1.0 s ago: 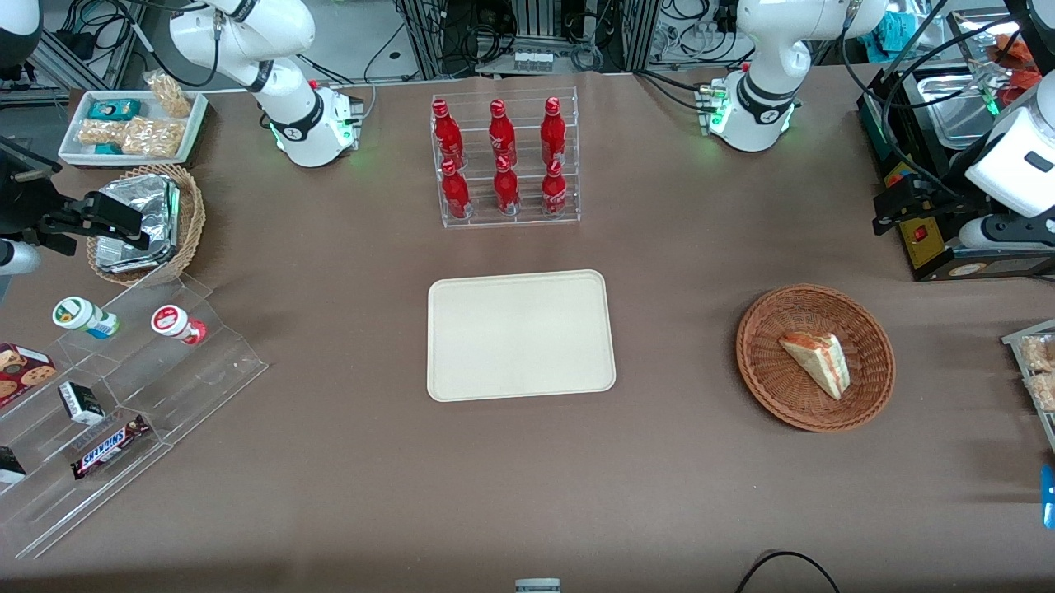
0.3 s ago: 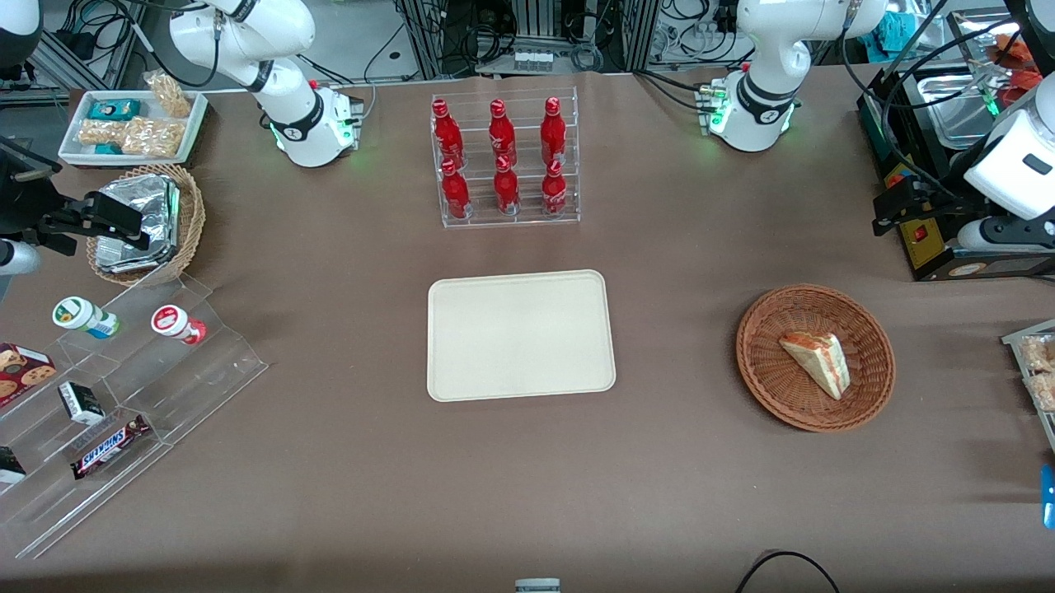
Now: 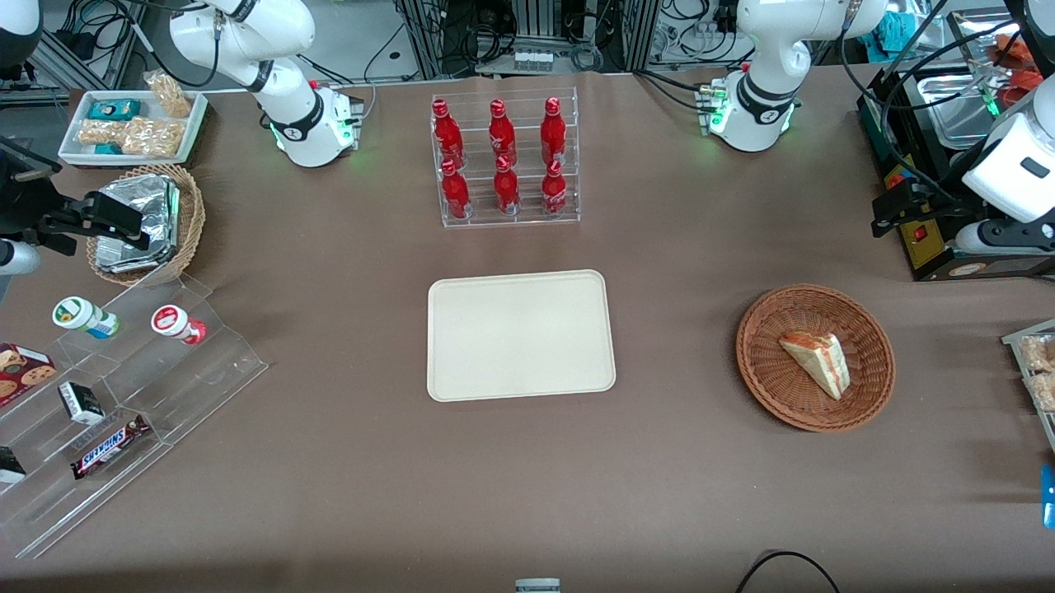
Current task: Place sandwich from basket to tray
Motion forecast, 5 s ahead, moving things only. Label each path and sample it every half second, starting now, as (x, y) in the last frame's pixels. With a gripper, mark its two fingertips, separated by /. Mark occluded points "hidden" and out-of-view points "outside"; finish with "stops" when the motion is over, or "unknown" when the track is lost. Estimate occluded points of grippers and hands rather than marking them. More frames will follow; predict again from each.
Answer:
triangular sandwich: (818, 361) (818, 361) (818, 361) (818, 361) (818, 361) (817, 361) (766, 351) (637, 354) (541, 346) (524, 343) (513, 341)
gripper: (877, 232)/(946, 232) (849, 261)/(910, 260) (827, 322)/(878, 318) (823, 349)/(862, 324) (818, 368)/(843, 333) (814, 363)/(824, 348) (774, 340)/(780, 336) (643, 335)/(651, 334) (539, 329)/(546, 327) (510, 326)/(518, 325) (496, 328)/(533, 317)

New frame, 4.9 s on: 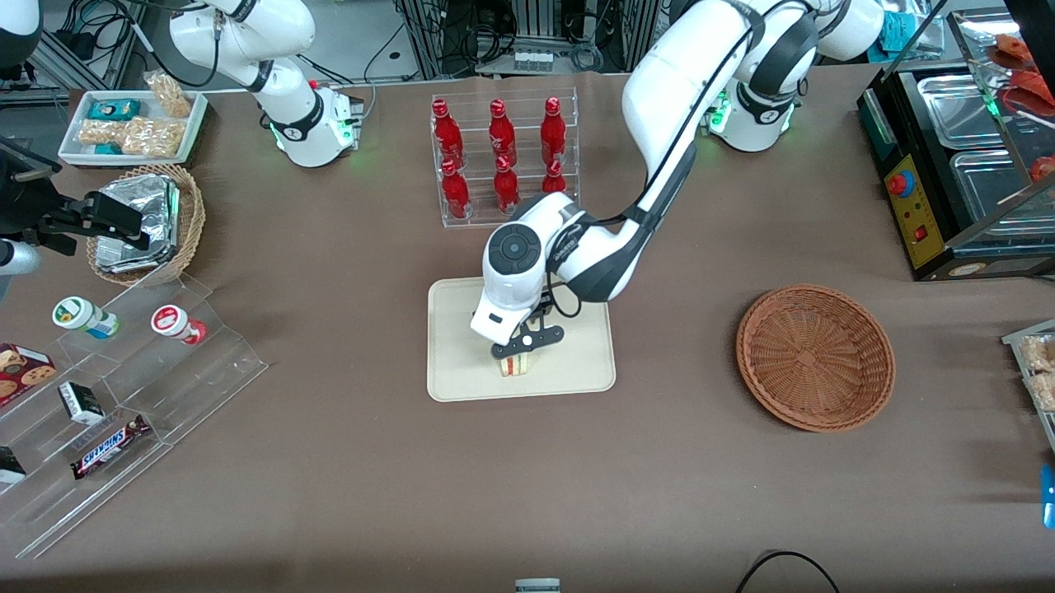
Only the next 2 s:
gripper: (496, 331)/(529, 321) (554, 310)/(603, 295) (664, 325)/(716, 314) (760, 280)/(819, 279) (835, 240)/(900, 245)

